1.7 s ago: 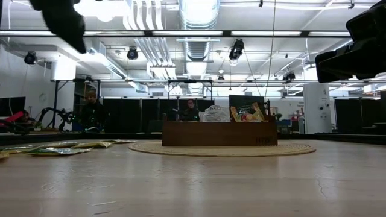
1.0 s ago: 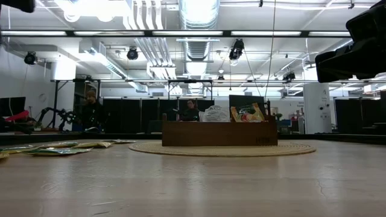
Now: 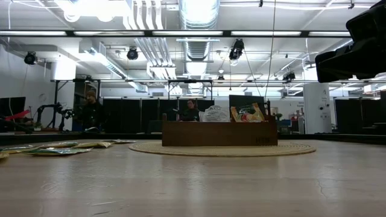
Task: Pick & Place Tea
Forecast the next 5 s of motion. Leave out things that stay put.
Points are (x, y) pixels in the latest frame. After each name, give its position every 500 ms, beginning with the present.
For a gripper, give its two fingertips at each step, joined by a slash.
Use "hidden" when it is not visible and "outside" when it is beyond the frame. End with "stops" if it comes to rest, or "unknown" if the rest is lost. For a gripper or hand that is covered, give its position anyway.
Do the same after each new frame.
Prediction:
green and yellow tea packet: hidden hidden hidden hidden hidden hidden (17, 82) (81, 83) (141, 86) (175, 93) (181, 94)
robot's left gripper: outside outside outside outside outside outside outside (90, 77)/(90, 77) (135, 83)/(135, 83) (174, 83)/(174, 83) (176, 86)/(176, 86)

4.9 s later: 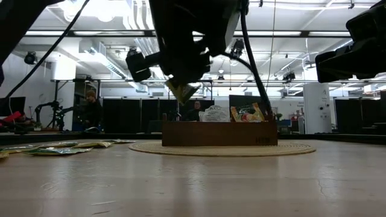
green and yellow tea packet: (182, 92) (176, 101) (174, 108) (178, 109) (181, 111) (184, 121) (182, 124) stops
robot's left gripper: (179, 81)/(179, 81) (170, 96)/(170, 96) (175, 97)/(175, 97) (176, 97)/(176, 97) (179, 95)/(177, 95) (187, 93)/(176, 96) (191, 83)/(181, 88) (174, 62)/(170, 69) (140, 50)/(139, 51) (79, 48)/(78, 47) (40, 85)/(40, 86)

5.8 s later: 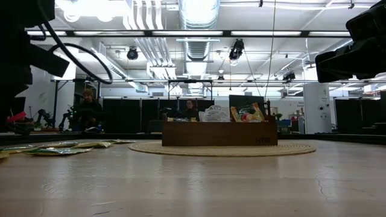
green and yellow tea packet: (14, 149) (16, 148) (16, 148) (16, 146) (38, 116) (68, 92) (123, 90) (169, 89) (183, 94) (183, 103) (179, 113)
robot's left gripper: outside outside outside outside (34, 109)/(34, 109) (71, 86)/(71, 86) (122, 84)/(122, 84) (174, 76)/(174, 76) (184, 85)/(184, 85) (183, 92)/(183, 92) (176, 105)/(176, 105)

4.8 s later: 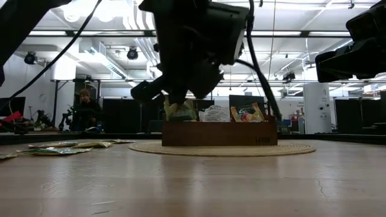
green and yellow tea packet: (180, 112) (178, 114) (178, 114) (179, 117) (179, 120) stops
robot's left gripper: (179, 101)/(179, 101) (179, 106)/(179, 106) (179, 106)/(179, 106) (182, 103)/(176, 107) (187, 92)/(180, 100) (180, 85)/(177, 92) (156, 60)/(154, 63) (88, 47)/(80, 47) (39, 63)/(26, 66) outside outside

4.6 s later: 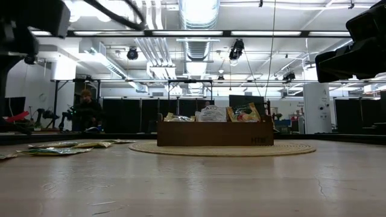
yellow tea packet: (3, 157) (3, 157) (4, 157) (42, 117) (106, 73) (170, 66) (180, 79) (177, 88) (175, 99) (182, 105) (181, 111)
robot's left gripper: outside outside outside outside (131, 56)/(131, 56) (175, 61)/(175, 61) (184, 79)/(184, 79) (185, 83)/(185, 83) (180, 102)/(180, 102) (188, 104)/(188, 104) (186, 112)/(186, 112)

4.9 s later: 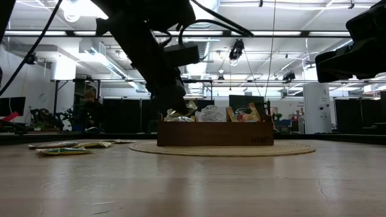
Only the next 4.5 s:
yellow tea packet: (182, 110) (181, 115) (179, 118) (178, 119) (179, 118) (182, 114) (184, 118) (184, 119) (182, 113) (177, 117)
robot's left gripper: (188, 109)/(188, 109) (185, 119)/(185, 119) (184, 119)/(185, 120) (182, 119)/(182, 121) (184, 112)/(186, 120) (190, 101)/(193, 107) (187, 98)/(190, 105) (193, 105)/(193, 105) (187, 116)/(187, 116) (188, 118)/(188, 118)

